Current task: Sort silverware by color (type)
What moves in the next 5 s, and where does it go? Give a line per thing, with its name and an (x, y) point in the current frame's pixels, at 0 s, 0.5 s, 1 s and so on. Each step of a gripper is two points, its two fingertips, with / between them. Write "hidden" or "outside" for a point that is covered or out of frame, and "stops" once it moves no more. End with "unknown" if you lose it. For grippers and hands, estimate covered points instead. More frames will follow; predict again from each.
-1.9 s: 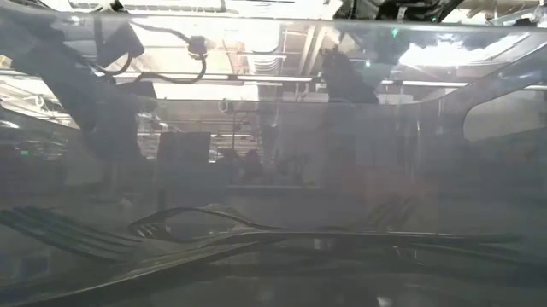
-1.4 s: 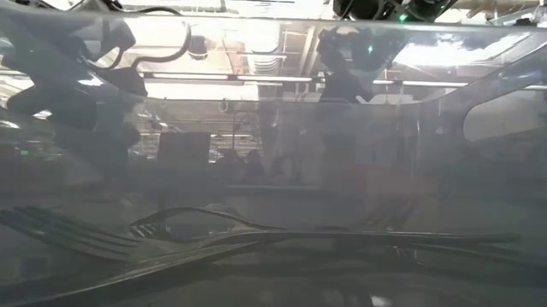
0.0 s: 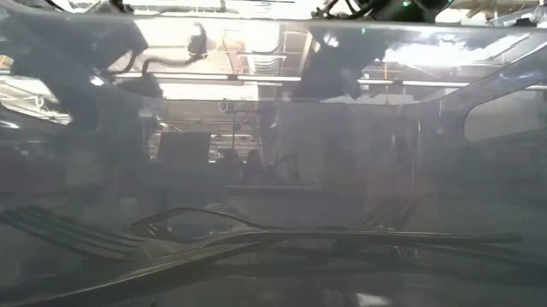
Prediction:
silver fork: hidden hidden hidden hidden hidden (216, 79) (225, 40) (225, 37) (226, 32) (227, 35) (257, 36)
left gripper: (137, 189)/(115, 193) (153, 188)/(137, 192) (164, 182)/(152, 186) (167, 169)/(157, 173) (181, 140)/(170, 146) (229, 61)/(210, 77) (227, 30)/(210, 52) (228, 25)/(210, 48) (229, 16)/(210, 40) (228, 15)/(210, 43) (237, 23)/(208, 58)
right gripper: (312, 162)/(338, 162) (296, 159)/(324, 159) (285, 156)/(315, 157) (281, 152)/(314, 154) (273, 133)/(315, 140) (255, 63)/(324, 87) (250, 39)/(312, 70) (245, 24)/(304, 55) (240, 12)/(291, 33) (238, 23)/(290, 54) (267, 44)/(306, 66)

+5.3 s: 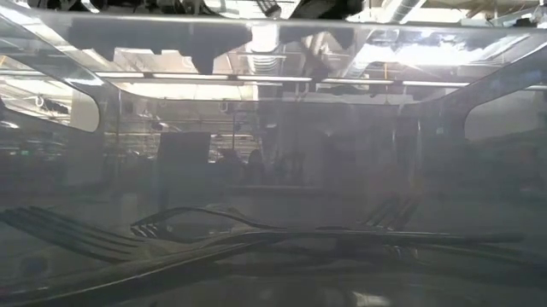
silver fork: (291, 36) (324, 19) (316, 81) (279, 197) (265, 243) stops
left gripper: (250, 36)/(206, 74) (236, 44)/(184, 84) (203, 61)/(148, 93) (158, 83)/(102, 102) (139, 90)/(83, 102) (141, 90)/(87, 98) (144, 90)/(89, 97) (149, 79)/(95, 87) (161, 59)/(108, 72) (185, 34)/(135, 61) (209, 8)/(162, 49)
right gripper: (308, 72)/(323, 78) (387, 76)/(410, 76) outside outside outside outside outside outside outside outside (248, 0)/(340, 17)

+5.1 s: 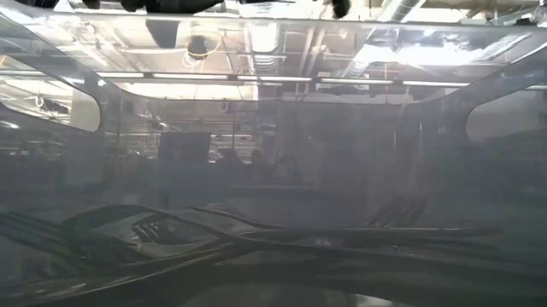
copper-colored utensil: hidden hidden (221, 25) (224, 30) (218, 78) hidden hidden hidden hidden hidden hidden
left gripper: (214, 3)/(168, 47) (211, 2)/(178, 28) (210, 0)/(188, 14) (216, 0)/(189, 26) (222, 57)/(206, 74) (216, 119)/(207, 126) (203, 175)/(192, 177) (196, 168)/(182, 172) (164, 173)/(147, 177) (126, 182)/(106, 186) (106, 187)/(85, 191)
right gripper: (248, 0)/(340, 17) (248, 0)/(325, 15) (248, 0)/(313, 13) (254, 0)/(322, 17) (276, 60)/(316, 69) (290, 118)/(315, 121) (295, 166)/(320, 166) (291, 166)/(317, 166) (290, 169)/(315, 169) (289, 173)/(313, 173) (290, 177)/(311, 177)

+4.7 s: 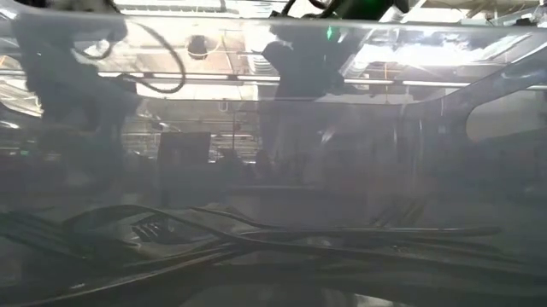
silver fork: hidden hidden hidden hidden hidden (239, 37) hidden (308, 222) stops
left gripper: (111, 186)/(90, 189) (103, 188)/(82, 191) (95, 190)/(73, 193) (103, 181)/(81, 180) (141, 147)/(120, 136) outside outside outside outside outside outside
right gripper: (289, 175)/(312, 175) (291, 178)/(310, 178) (293, 181)/(307, 181) (297, 164)/(308, 165) (284, 78)/(295, 78) (246, 41)/(274, 37) (226, 50)/(293, 48) (214, 35)/(278, 51) (216, 23)/(256, 37) (212, 22)/(242, 41) (203, 35)/(228, 49)

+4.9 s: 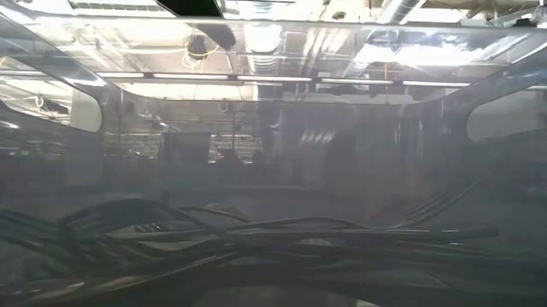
left gripper: outside outside (244, 94)/(236, 99) (230, 105)/(221, 110) (215, 117)/(205, 121) (201, 128)/(190, 131) outside outside outside (21, 145)/(4, 149) (72, 160)/(50, 164)
right gripper: (205, 30)/(231, 49) (197, 55)/(218, 53) (409, 92)/(423, 96) (382, 92)/(400, 98) (356, 91)/(377, 100) (329, 90)/(355, 102) (324, 97)/(340, 102) (306, 83)/(325, 90) (292, 68)/(312, 81) stops

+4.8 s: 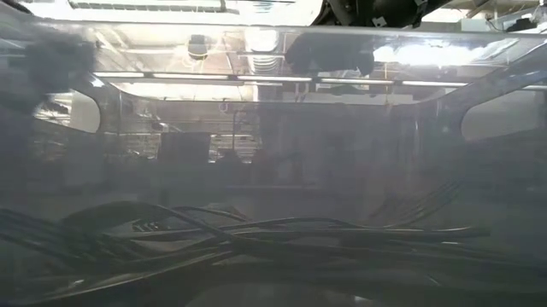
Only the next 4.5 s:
iridescent spoon: hidden hidden hidden hidden hidden hidden hidden hidden (50, 54) (61, 48)
left gripper: (34, 158)/(13, 162) (128, 163)/(107, 167) (203, 170)/(182, 174) (202, 182)/(184, 185) (121, 166)/(109, 169) (17, 102)/(7, 106) (24, 99)/(13, 104) (31, 97)/(19, 101) (38, 73)/(27, 80) (69, 55)/(53, 52)
right gripper: (292, 68)/(312, 81) (294, 68)/(312, 81) (295, 68)/(312, 82) (294, 68)/(311, 84) (286, 58)/(303, 72) (278, 41)/(295, 53) (277, 41)/(294, 53) (276, 41)/(293, 53) (241, 38)/(284, 68) (203, 29)/(256, 65)

